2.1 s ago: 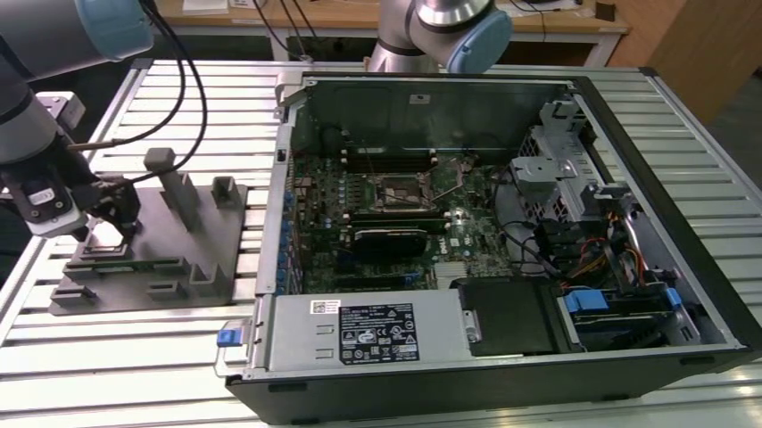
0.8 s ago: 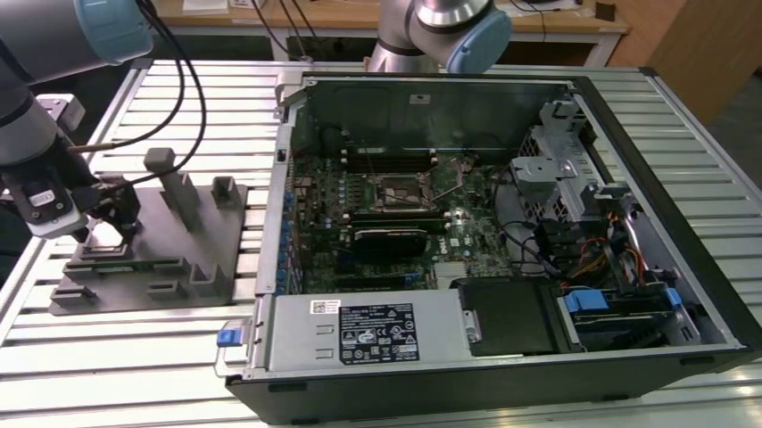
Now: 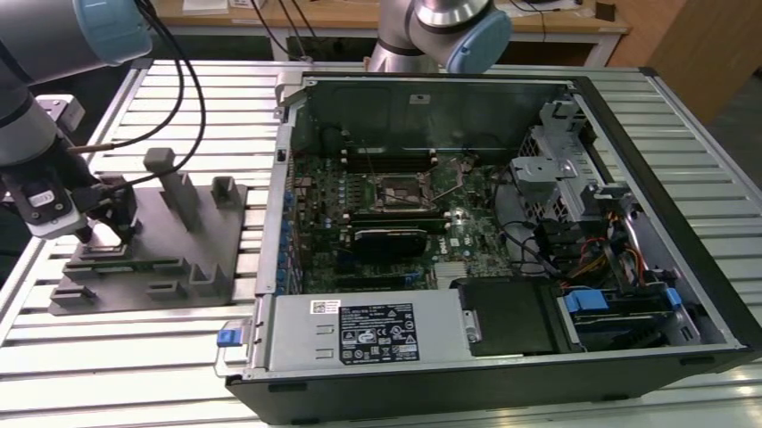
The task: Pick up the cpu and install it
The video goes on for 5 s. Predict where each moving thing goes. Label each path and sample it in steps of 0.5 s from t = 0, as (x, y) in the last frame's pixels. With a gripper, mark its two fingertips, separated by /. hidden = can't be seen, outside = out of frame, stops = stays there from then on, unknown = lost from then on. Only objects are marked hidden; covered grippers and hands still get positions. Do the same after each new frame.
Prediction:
silver square CPU: (106, 237) (104, 235) (101, 232) (98, 228) (97, 228) (97, 227) (95, 226) (92, 223) (90, 221) stops
gripper: (132, 242)/(99, 244) (131, 241)/(97, 242) (128, 238)/(95, 239) (126, 235)/(93, 237) (126, 235)/(92, 236) (125, 234)/(91, 236) (124, 233)/(90, 234) (122, 230)/(88, 232) (120, 228)/(86, 229) stops

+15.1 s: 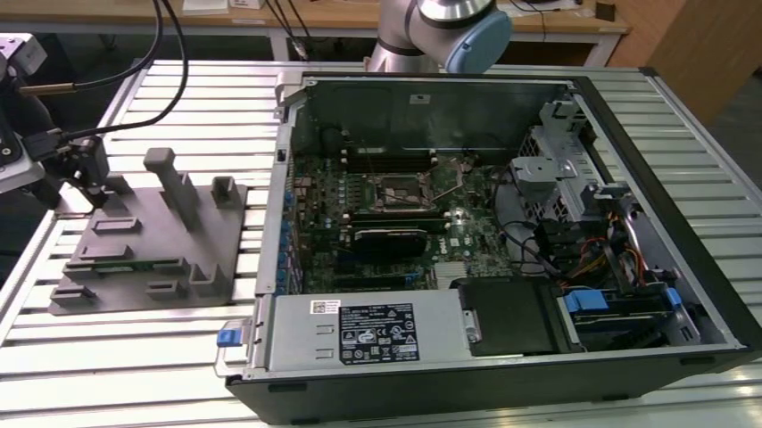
silver square CPU: (74, 201) (73, 200) (73, 200) (72, 199) (71, 198) (71, 198) (70, 197) (69, 196) (67, 194) (64, 190) (62, 189)
gripper: (106, 211)/(70, 212) (106, 210)/(69, 211) (105, 209)/(69, 211) (105, 209)/(68, 210) (105, 208)/(68, 210) (104, 208)/(67, 209) (104, 207)/(67, 208) (103, 206)/(66, 207) (101, 203)/(63, 205) (98, 200)/(61, 201) (97, 198)/(59, 199)

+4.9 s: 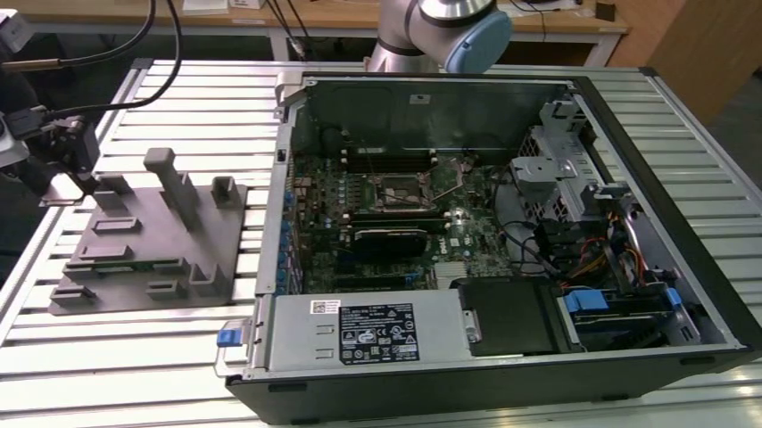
silver square CPU: (62, 189) (61, 187) (60, 186) (58, 184) (58, 183) (57, 182) (56, 181) stops

